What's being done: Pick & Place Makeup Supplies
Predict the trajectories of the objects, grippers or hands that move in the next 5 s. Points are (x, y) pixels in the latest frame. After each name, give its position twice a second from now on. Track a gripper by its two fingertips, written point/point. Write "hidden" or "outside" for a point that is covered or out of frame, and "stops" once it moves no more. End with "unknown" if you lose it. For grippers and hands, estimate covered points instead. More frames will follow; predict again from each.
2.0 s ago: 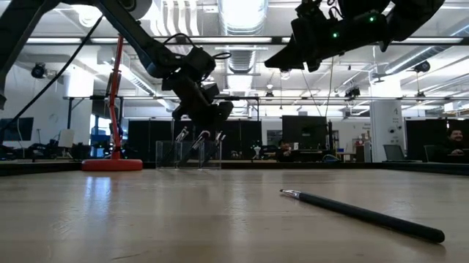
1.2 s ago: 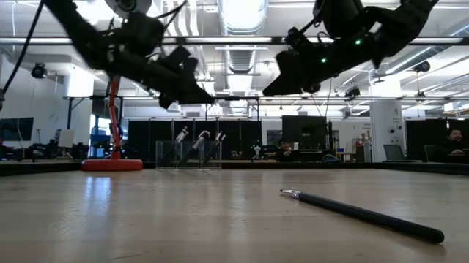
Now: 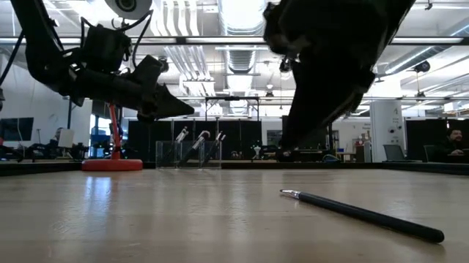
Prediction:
thin black makeup brush: (363, 214) (362, 213) (385, 206) (371, 193) (333, 138) (265, 77) (263, 67) (256, 55) (259, 58) (256, 56) (245, 48)
robot's left gripper: (192, 111)/(192, 111) (192, 114)/(192, 114) (192, 114)/(192, 114) (191, 117)/(191, 117) (200, 107)/(201, 105) (214, 76)/(214, 70) (224, 81)/(224, 75) (224, 82)/(224, 76) (223, 83)/(224, 77) (223, 83)/(224, 77) (234, 55)/(233, 46)
robot's right gripper: (287, 145)/(289, 146) (296, 190)/(301, 188) (300, 202)/(302, 200) (301, 198)/(301, 198) (274, 128)/(274, 128) (240, 42)/(240, 42) (249, 30)/(249, 30) (247, 18)/(247, 18) (249, 21)/(249, 21) (249, 19)/(249, 19) (242, 6)/(242, 6)

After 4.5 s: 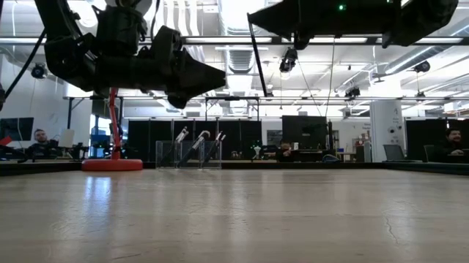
thin black makeup brush: (256, 56) (245, 48) (238, 46) (234, 53) (231, 64) (222, 84) (219, 100) (219, 117) (218, 134) (216, 148) (216, 148)
robot's left gripper: (223, 83)/(224, 77) (234, 55)/(233, 46) (244, 47)/(244, 38) (249, 45)/(249, 44) (247, 58)/(247, 58) (230, 89)/(230, 89) (225, 98)/(225, 97) (224, 121)/(224, 121) (217, 135)/(218, 135) (216, 135)/(219, 135) (193, 117)/(193, 117)
robot's right gripper: (249, 19)/(249, 19) (242, 6)/(242, 6) (239, 3)/(239, 3) (232, 6)/(232, 6) (233, 3)/(235, 9) (264, 32)/(265, 33) (290, 24)/(290, 24) stops

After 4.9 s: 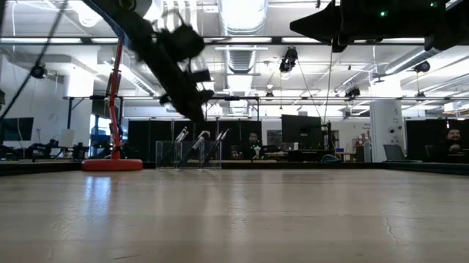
fluffy makeup brush: hidden hidden hidden hidden hidden hidden (32, 104) (174, 88) (208, 99) (213, 111) (217, 123)
robot's left gripper: (203, 125)/(204, 125) (126, 78)/(126, 78) outside outside outside outside outside (181, 81)/(183, 79) (210, 92)/(212, 91) (216, 101)/(217, 101) (215, 117)/(216, 117)
robot's right gripper: (290, 26)/(290, 26) (289, 29)/(289, 29) (281, 68)/(281, 68) (280, 68)/(280, 68) (281, 65)/(281, 66) (281, 67)/(281, 67) (282, 69)/(282, 69) (288, 65)/(288, 65) stops

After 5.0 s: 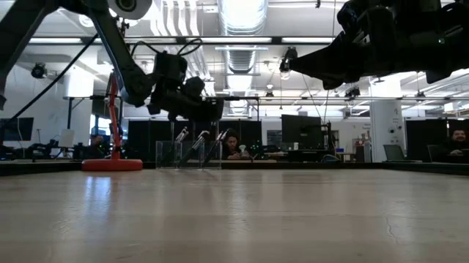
fluffy makeup brush: (217, 123) (217, 135) (218, 144) stops
robot's left gripper: (215, 117)/(216, 117) (213, 122)/(217, 122) (210, 119)/(214, 119) (183, 90)/(183, 90) (156, 85)/(156, 85) (143, 77)/(143, 77) (133, 77)/(133, 77) (126, 78)/(126, 78) (127, 87)/(127, 87) stops
robot's right gripper: (288, 66)/(288, 66) (288, 66)/(288, 66) (291, 73)/(291, 73) (297, 74)/(297, 74) (337, 64)/(337, 64) (355, 59)/(355, 59) (364, 55)/(364, 55) (362, 59)/(362, 59) (360, 76)/(360, 76) stops

